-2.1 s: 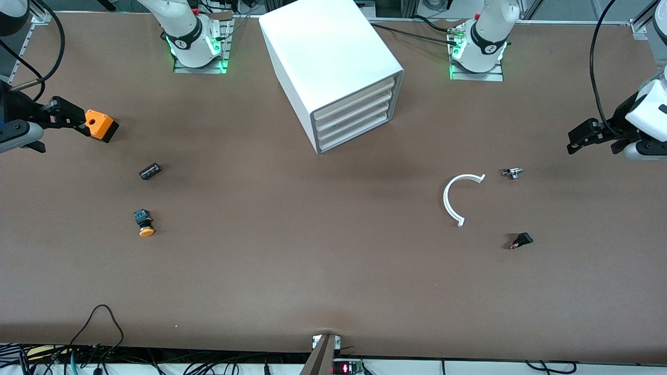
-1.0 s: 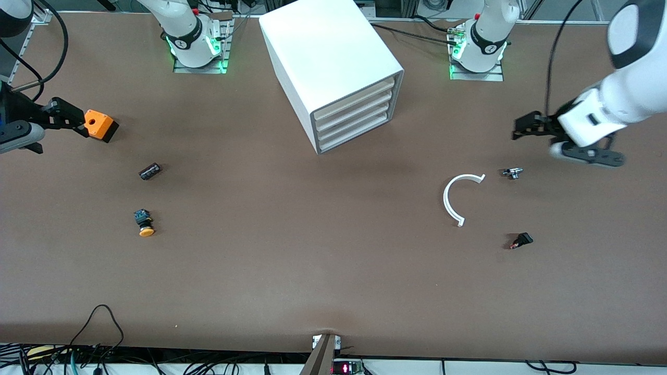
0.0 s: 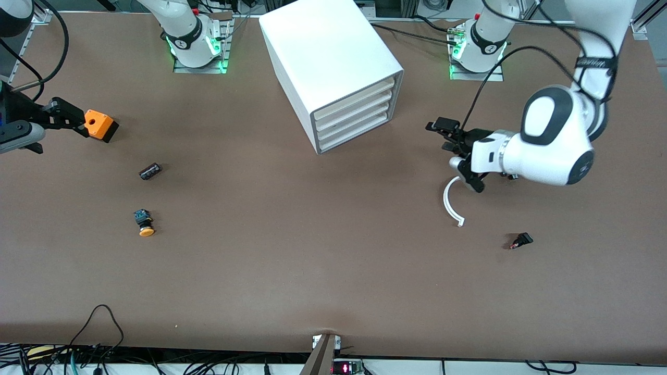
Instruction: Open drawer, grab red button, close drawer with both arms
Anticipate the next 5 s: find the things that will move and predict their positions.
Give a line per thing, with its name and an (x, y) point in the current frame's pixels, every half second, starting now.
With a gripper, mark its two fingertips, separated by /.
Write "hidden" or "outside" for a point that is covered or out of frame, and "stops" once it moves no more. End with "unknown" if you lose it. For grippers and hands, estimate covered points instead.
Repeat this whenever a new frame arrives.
white drawer: (344, 85) (344, 85) (344, 85) (344, 85) (344, 85) (344, 85) (346, 90) (352, 103) (358, 114) (362, 121) (366, 128)
red push button: hidden hidden hidden hidden hidden hidden hidden (345, 118) (353, 128) (359, 135) (364, 142)
robot's left gripper: (427, 127)/(441, 145) (395, 121)/(403, 137) (370, 113)/(374, 123) (359, 107)/(361, 114) (356, 106)/(357, 110) (354, 106)/(355, 108) (355, 108)/(355, 111) (358, 125)/(358, 127) (365, 142)/(365, 144) (375, 153)/(375, 156) (379, 157)/(381, 161)
robot's right gripper: (43, 150)/(86, 135) (43, 149)/(86, 135) (44, 150)/(87, 135) (45, 150)/(87, 135) (45, 150)/(87, 135) (47, 152)/(89, 137) (62, 167)/(101, 152) (88, 173)/(125, 157) (112, 178)/(146, 161) (173, 178)/(207, 166) (250, 163)/(284, 163)

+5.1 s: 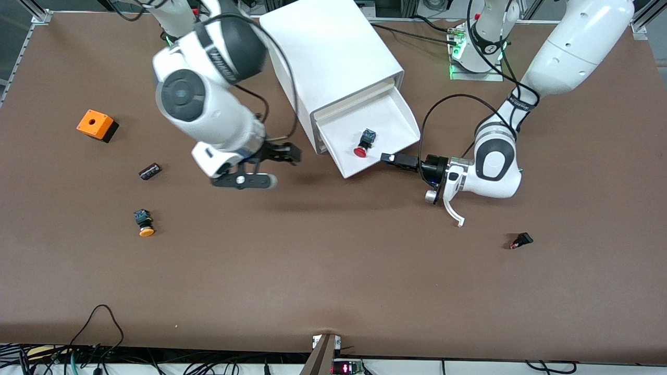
white drawer: (367, 129) (367, 129) (367, 129) (367, 129) (367, 129) (367, 129) (367, 129) (365, 127) (361, 119) (351, 101) (344, 85)
red push button: (365, 143) (365, 143) (365, 143) (365, 143) (365, 143) (352, 144) (306, 157) (240, 185) (184, 212) (170, 212) (172, 204)
robot's left gripper: (381, 158)/(384, 161) (419, 164)/(431, 167) (465, 171)/(482, 175) (499, 170)/(527, 180) (505, 176)/(539, 189) (495, 183)/(528, 183) (437, 189)/(467, 176) (385, 180)/(412, 169) (364, 160)/(390, 150) (347, 137)/(373, 129) (339, 126)/(366, 119)
robot's right gripper: (260, 161)/(294, 162) (317, 146)/(348, 155) (345, 141)/(373, 153) (354, 141)/(378, 152) (361, 143)/(373, 149) (350, 144)/(363, 150) (301, 154)/(317, 156) (226, 182)/(242, 180) (175, 209)/(189, 204) (160, 210)/(173, 205) (164, 203)/(175, 199)

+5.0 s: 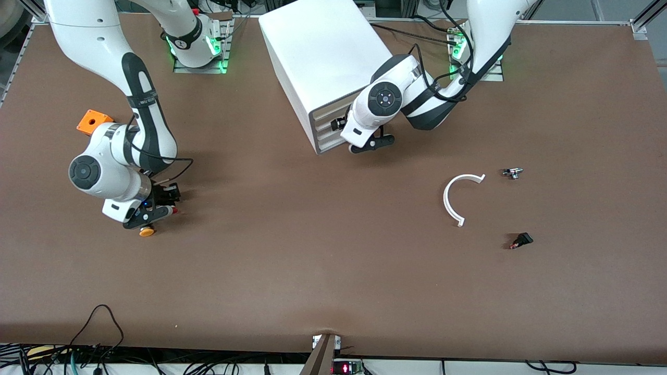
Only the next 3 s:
robot's left gripper: (339, 126)/(366, 119) (341, 134)/(368, 126) (371, 165)/(399, 157) (440, 176)/(472, 171) (508, 173)/(544, 171) (563, 155)/(602, 153) (577, 147)/(617, 146)
robot's right gripper: (164, 203)/(175, 199) (162, 203)/(179, 197) (145, 206)/(174, 194) (109, 173)/(145, 158) (77, 143)/(117, 127) (72, 150)/(111, 135) (72, 161)/(111, 145)

